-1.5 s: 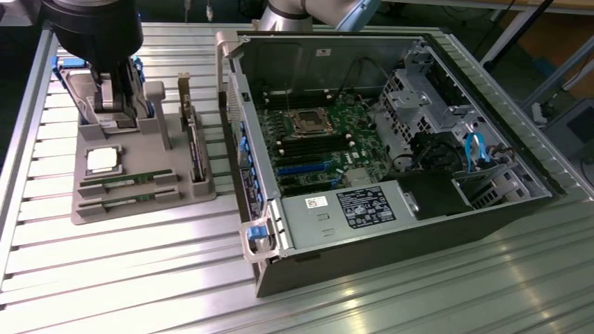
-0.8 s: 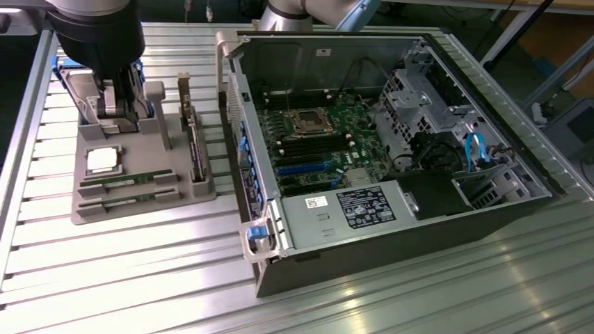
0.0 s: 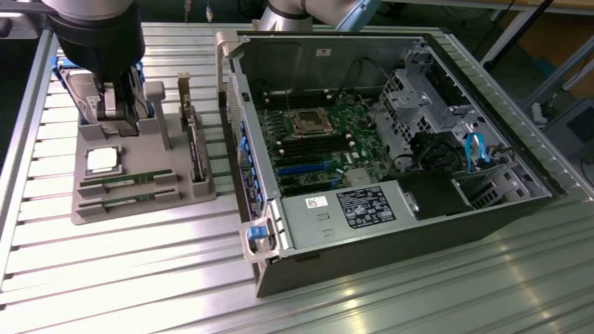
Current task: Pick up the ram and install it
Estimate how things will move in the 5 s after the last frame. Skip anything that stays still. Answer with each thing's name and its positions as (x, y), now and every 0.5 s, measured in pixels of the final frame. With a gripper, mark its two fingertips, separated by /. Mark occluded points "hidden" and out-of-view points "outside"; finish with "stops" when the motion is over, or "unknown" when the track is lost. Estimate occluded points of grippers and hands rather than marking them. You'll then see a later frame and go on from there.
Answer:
gripper: (108, 130)/(107, 143) (110, 135)/(109, 147) (112, 139)/(111, 151) (114, 144)/(113, 156) (115, 146)/(114, 159) (115, 147)/(114, 159) (114, 152)/(113, 164) (112, 160)/(111, 173) (111, 168)/(110, 181) stops

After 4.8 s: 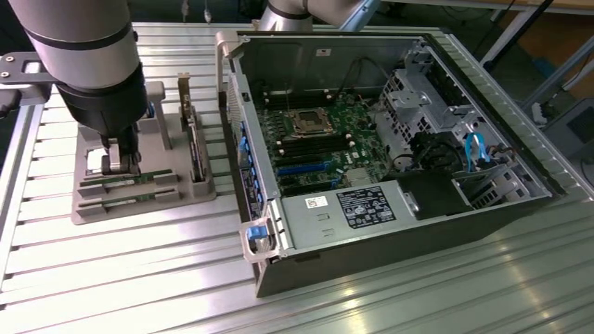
gripper: (111, 171)/(110, 184) (113, 174)/(112, 187) (115, 178)/(114, 191) (117, 182)/(116, 194) (118, 184)/(117, 197) (119, 187)/(119, 199) (119, 187)/(119, 199) (119, 189)/(119, 202) (119, 190)/(119, 202) (120, 192)/(120, 204) (122, 194)/(121, 207)

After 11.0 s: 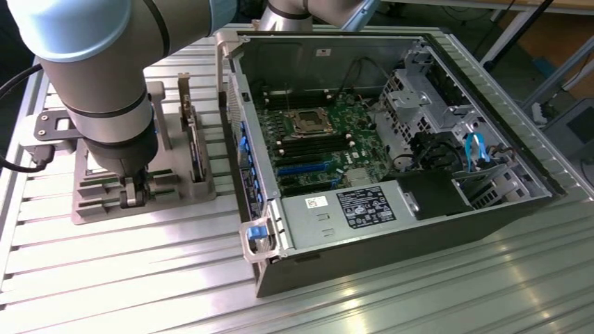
green RAM stick: (129, 199) (129, 199) (129, 199) (128, 199) (126, 197) (125, 194) (123, 191) (122, 187) (119, 183) (116, 178) (111, 172)
gripper: (123, 204)/(123, 205) (123, 204)/(123, 205) (123, 203)/(123, 205) (122, 203)/(122, 204) (120, 199)/(120, 201) (119, 197)/(119, 198) (117, 194)/(117, 195) (115, 190)/(115, 191) (113, 187)/(113, 188) (110, 181)/(109, 183) (106, 176)/(106, 177)

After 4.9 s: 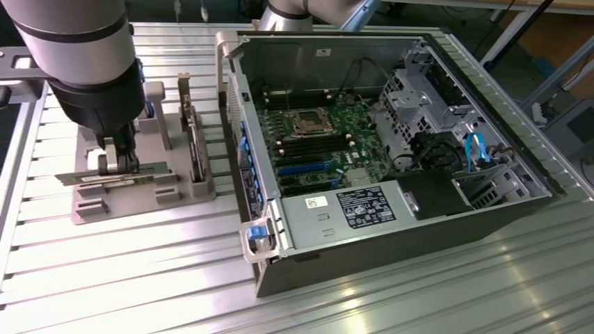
green RAM stick: (112, 173) (108, 166) (104, 159) (100, 152) (96, 145) (91, 139) (87, 133) (84, 127) (81, 123) stops
gripper: (107, 178)/(107, 179) (103, 171)/(103, 172) (99, 165)/(99, 166) (96, 158)/(96, 159) (91, 151)/(91, 152) (87, 144)/(87, 145) (83, 137)/(83, 138) (80, 132)/(80, 133) stops

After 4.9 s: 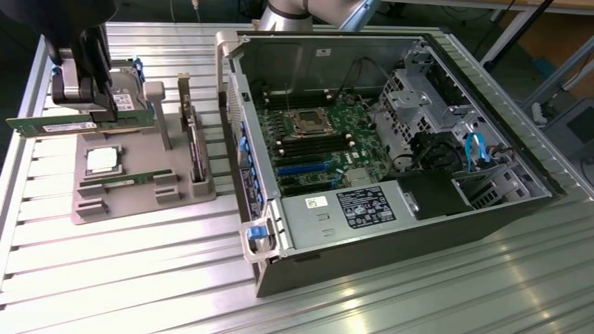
green RAM stick: (81, 123) (90, 122) (102, 121) (120, 120) (138, 119) (159, 118) (178, 116) (197, 114) (218, 113) (240, 111) (262, 110)
gripper: (78, 128)/(78, 129) (85, 127)/(85, 129) (97, 126)/(97, 128) (112, 125)/(111, 127) (134, 124)/(134, 125) (153, 122)/(153, 124) (174, 121)/(174, 122) (190, 120)/(190, 121) (206, 118)/(206, 120) (237, 116)/(237, 117) (259, 115)/(259, 116)

